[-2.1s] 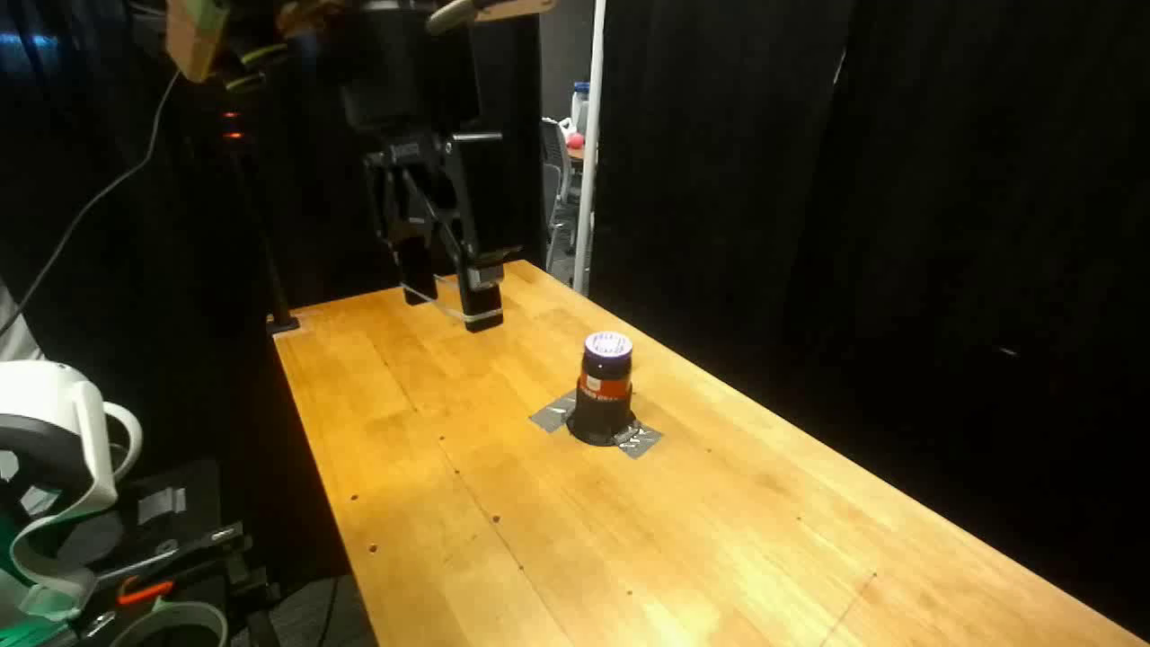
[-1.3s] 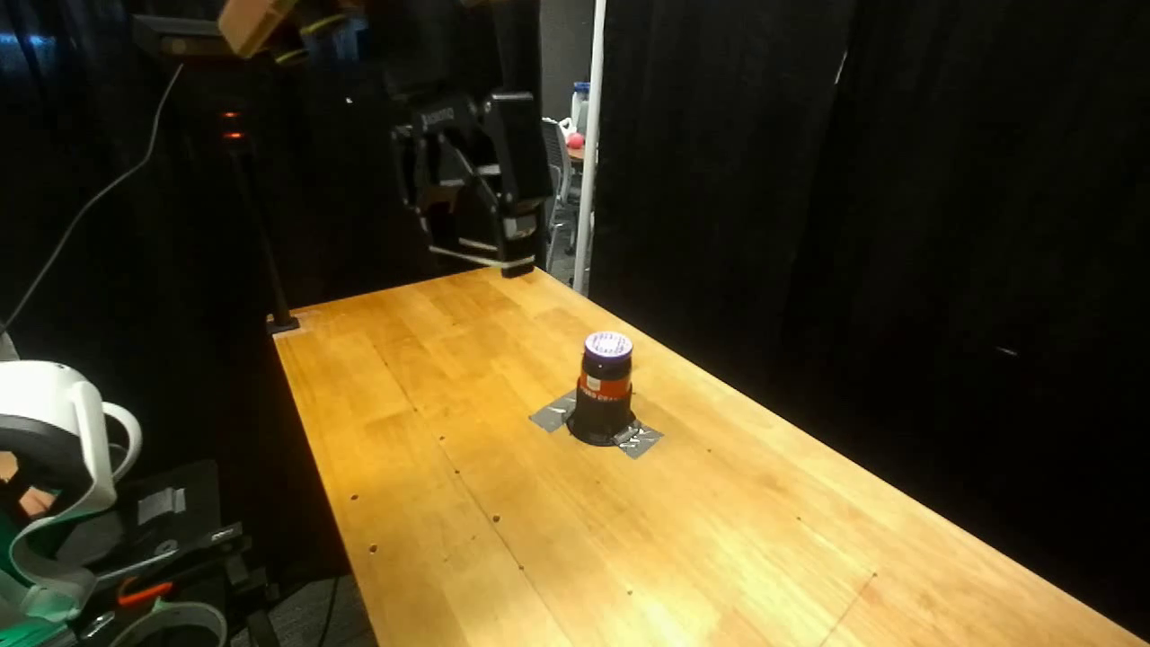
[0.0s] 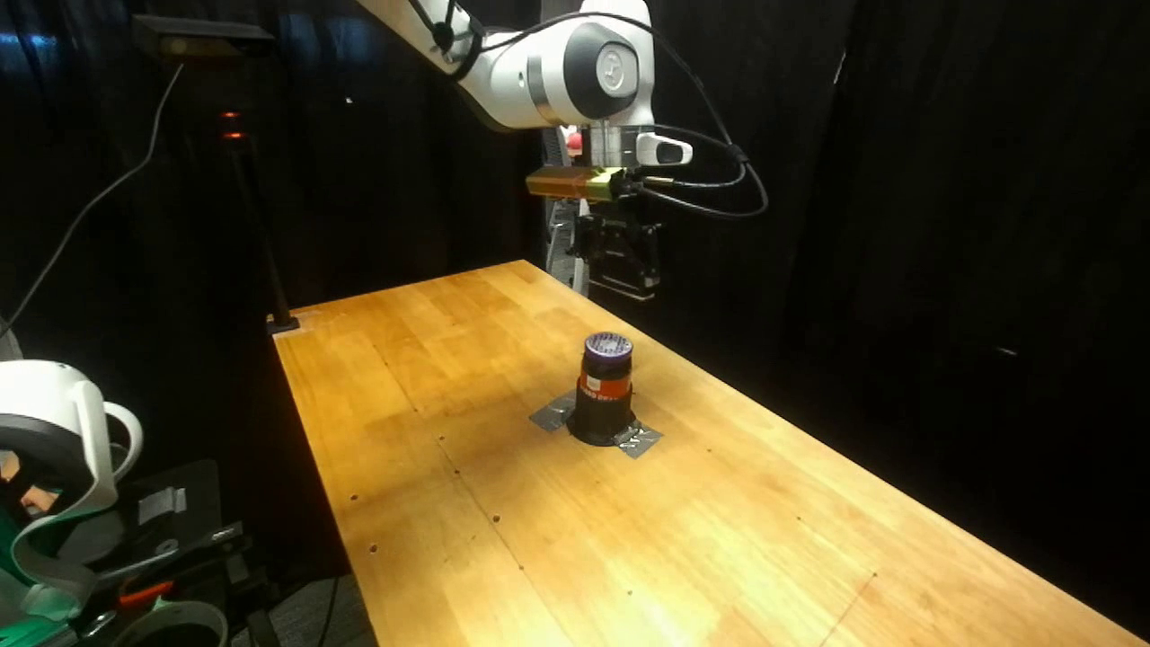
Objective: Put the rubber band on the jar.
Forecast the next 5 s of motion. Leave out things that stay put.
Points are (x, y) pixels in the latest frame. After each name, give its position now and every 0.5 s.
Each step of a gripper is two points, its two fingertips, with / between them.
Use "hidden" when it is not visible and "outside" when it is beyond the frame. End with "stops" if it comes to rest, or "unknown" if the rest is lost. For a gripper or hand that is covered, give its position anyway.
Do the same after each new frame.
thin pale rubber band: (620, 288) (647, 321) (643, 339) (639, 346) (643, 341) (638, 335) (620, 346) (610, 351) (593, 366) (583, 378) (588, 381)
gripper: (647, 302)/(600, 289) (673, 337)/(625, 322) (666, 361)/(621, 341) (661, 366)/(617, 344) (666, 362)/(622, 340) (663, 355)/(619, 334) (641, 367)/(598, 345) (632, 370)/(589, 347) (603, 390)/(562, 361) (601, 403)/(561, 373) (604, 405)/(564, 376)

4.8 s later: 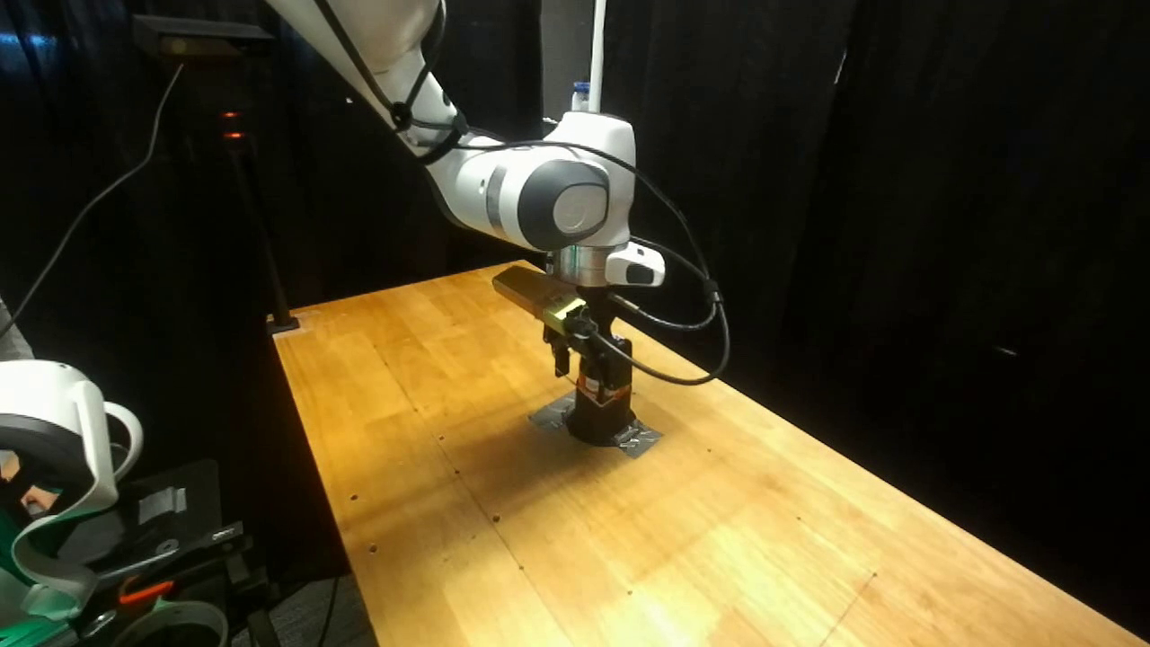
thin pale rubber band: (584, 383) (594, 378) (606, 374) (609, 373) (611, 368) (603, 366) (596, 363) (600, 368) stops
gripper: (603, 406)/(562, 376) (613, 400)/(570, 373) (627, 390)/(581, 370) (632, 386)/(586, 367) (637, 372)/(591, 356) (625, 380)/(578, 363) (611, 379)/(562, 361) (599, 388)/(566, 374) (594, 383)/(590, 381) (603, 373)/(599, 372) (581, 367)/(577, 365)

